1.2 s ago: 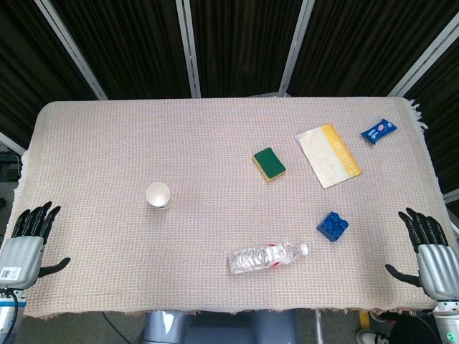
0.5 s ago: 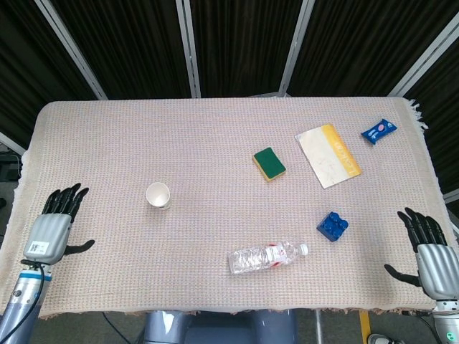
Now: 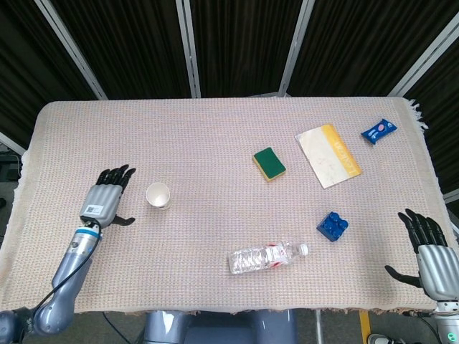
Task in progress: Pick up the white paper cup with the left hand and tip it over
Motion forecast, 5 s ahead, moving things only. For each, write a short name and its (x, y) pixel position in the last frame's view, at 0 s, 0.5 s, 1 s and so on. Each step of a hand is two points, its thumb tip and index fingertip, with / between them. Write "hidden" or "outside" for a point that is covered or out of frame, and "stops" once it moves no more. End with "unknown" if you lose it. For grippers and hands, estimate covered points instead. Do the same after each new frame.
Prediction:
white paper cup: (158, 196) (158, 196) (160, 199) (157, 209) (146, 216) (141, 214) (142, 214) (146, 215) (167, 209) (164, 215) (157, 218)
left robot hand: (135, 219)/(136, 168) (152, 213)/(155, 176) (161, 212)/(163, 186) (158, 218)/(159, 197) (147, 226)/(149, 199) (144, 226)/(149, 192) (148, 226)/(153, 202) (153, 224)/(154, 206) (175, 217)/(173, 198) (172, 222)/(170, 204) (157, 229)/(152, 197)

